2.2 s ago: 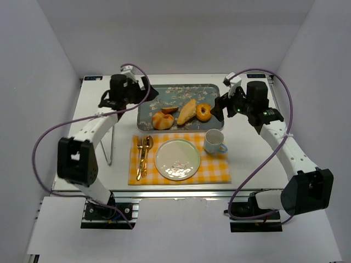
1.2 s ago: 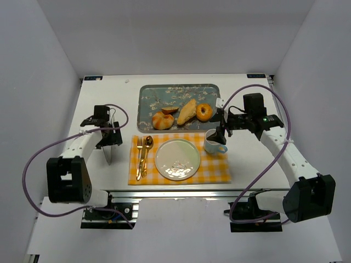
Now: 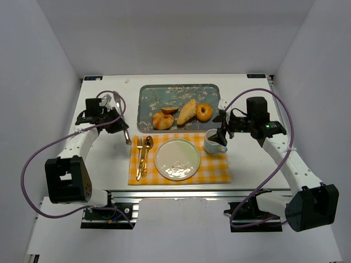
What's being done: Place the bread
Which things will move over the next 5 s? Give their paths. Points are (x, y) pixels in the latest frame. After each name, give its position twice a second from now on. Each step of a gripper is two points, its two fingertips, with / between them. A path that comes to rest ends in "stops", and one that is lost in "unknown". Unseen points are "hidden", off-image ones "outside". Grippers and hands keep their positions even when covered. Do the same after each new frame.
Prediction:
metal tongs: (122, 119) (150, 113) (151, 113) (150, 113) (150, 113) (149, 112) (146, 150) (146, 153) (152, 132) (175, 131) (181, 127)
bread slice: (170, 110) (170, 110) (170, 110) (170, 110) (173, 107) (174, 101) (175, 141) (176, 149) stops
robot's left gripper: (126, 128)/(128, 127) (147, 120)/(151, 117) (144, 122)/(150, 119) (145, 122)/(151, 118) (149, 119)/(151, 118) (147, 117)/(149, 116) (145, 155)/(146, 154) (141, 158)/(146, 157) (147, 140)/(151, 138) (172, 139)/(175, 136) (178, 134)/(181, 129)
robot's right gripper: (208, 138)/(212, 121) (208, 140)/(213, 123) (208, 141)/(213, 125) (209, 142)/(214, 126) (209, 141)/(215, 125) (210, 141)/(215, 125) (210, 133)/(218, 117) (212, 127)/(221, 112) stops

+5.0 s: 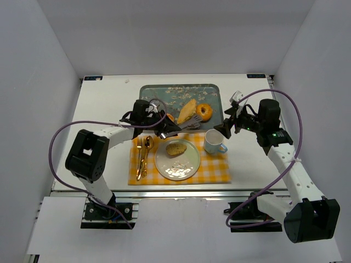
metal tongs: (182, 127) (185, 123) (186, 123) (186, 123) (186, 121) (187, 121) (188, 119) (185, 116) (168, 143) (153, 171) (149, 172)
orange bagel: (204, 112) (205, 111) (206, 110) (206, 110) (206, 109) (207, 108) (208, 106) (208, 97) (194, 122) (182, 160) (182, 177)
robot's left gripper: (178, 134)/(181, 130) (181, 130)/(184, 126) (182, 130)/(185, 125) (182, 131)/(184, 126) (183, 127)/(186, 122) (183, 128)/(186, 124) (186, 124)/(187, 121) (186, 116)/(187, 115) (163, 148)/(165, 147) (149, 181)/(151, 180) (146, 178)/(148, 177)

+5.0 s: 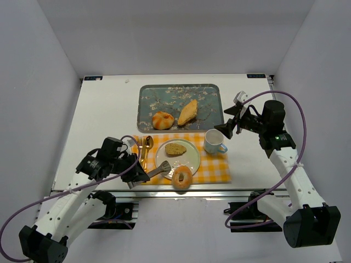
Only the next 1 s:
metal tongs: (150, 175) (141, 153) (134, 136)
robot's left gripper: (147, 180)/(149, 179) (144, 162)/(146, 161) (135, 143)/(137, 142)

